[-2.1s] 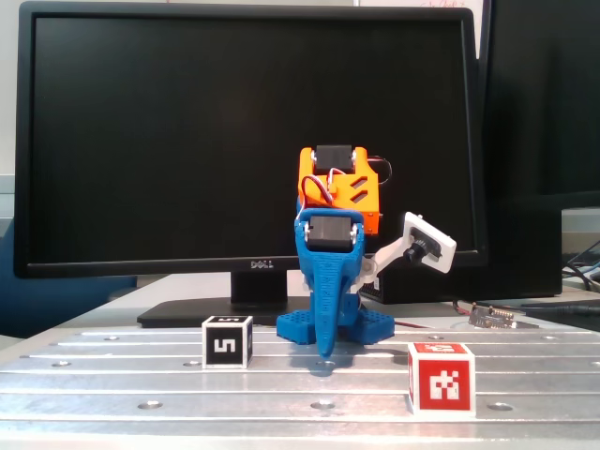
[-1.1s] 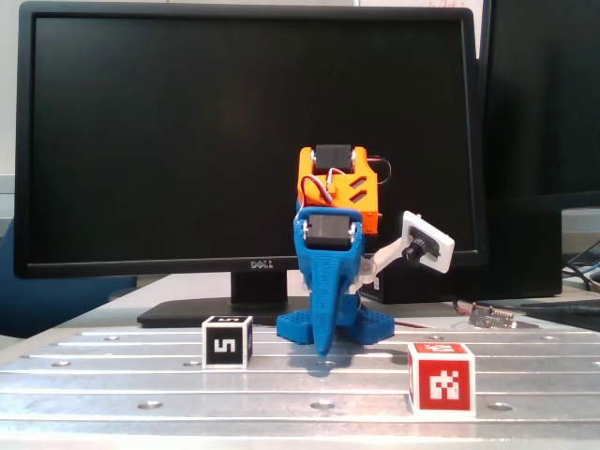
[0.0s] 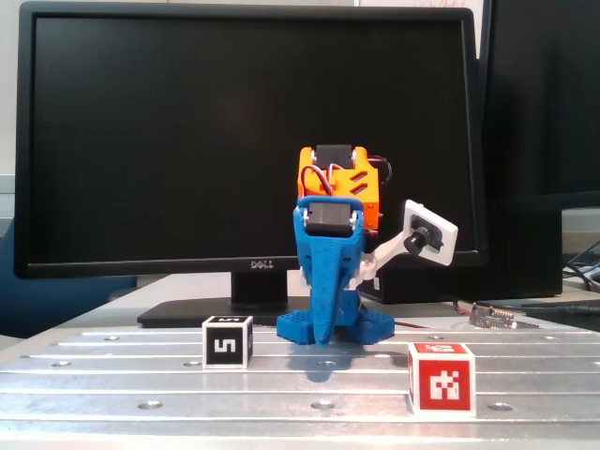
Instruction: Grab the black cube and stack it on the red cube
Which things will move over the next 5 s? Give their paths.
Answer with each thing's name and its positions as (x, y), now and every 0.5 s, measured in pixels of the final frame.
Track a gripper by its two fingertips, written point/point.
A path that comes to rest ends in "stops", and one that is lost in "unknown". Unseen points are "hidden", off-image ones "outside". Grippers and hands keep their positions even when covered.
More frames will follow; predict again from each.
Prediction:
blue robot gripper: (322, 344)/(322, 341) (305, 291)/(306, 289) (251, 279)/(253, 277) (227, 274)/(230, 272) (222, 282)/(227, 278) (218, 301)/(229, 291) (226, 310)/(236, 298) (226, 320)/(236, 308) (223, 334)/(233, 321) (222, 345)/(232, 332) (224, 347)/(232, 335)

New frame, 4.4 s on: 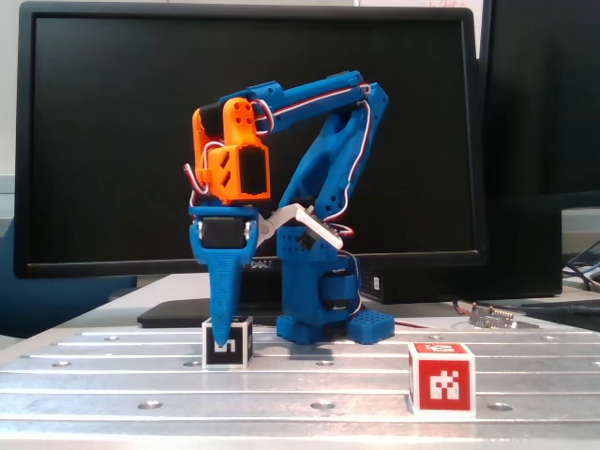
black cube with white markers: (227, 342) (227, 342) (228, 341) (228, 341) (228, 340) (226, 331) (217, 285) (279, 275) (322, 270) (378, 283) (435, 296)
blue robot gripper: (221, 345)/(232, 331) (223, 347)/(232, 334) (225, 349)/(233, 337) (226, 350)/(233, 338) (226, 350)/(232, 338) (224, 340)/(231, 329) (217, 292)/(223, 283) (279, 281)/(282, 272) (325, 277)/(323, 265) (382, 292)/(375, 279) (439, 308)/(426, 293)

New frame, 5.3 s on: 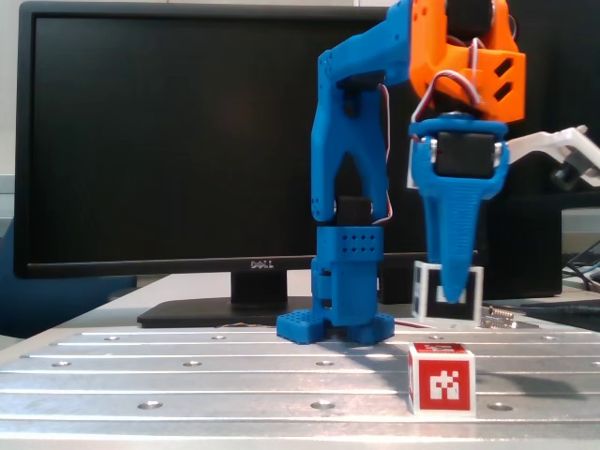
black cube with white markers: (448, 292) (427, 298) (431, 310) (435, 306) (437, 307) (437, 316) stops
blue robot gripper: (453, 302)/(438, 288) (430, 310)/(420, 294) (434, 321)/(423, 305) (439, 316)/(427, 300) (441, 318)/(428, 302) (440, 327)/(428, 310) (441, 331)/(428, 314) (440, 325)/(426, 310) (414, 300)/(402, 289) (372, 265)/(365, 259) (339, 276)/(337, 272)

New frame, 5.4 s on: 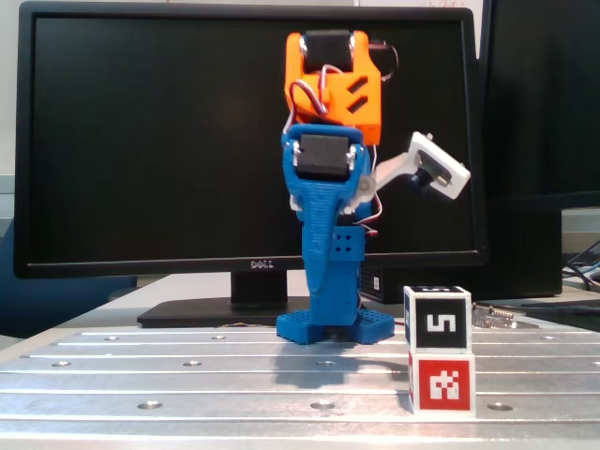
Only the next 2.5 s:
blue robot gripper: (315, 293)/(316, 292) (317, 307)/(318, 305) (307, 310)/(308, 310) (303, 314)/(305, 316) (307, 337)/(308, 336) (310, 357)/(311, 353)

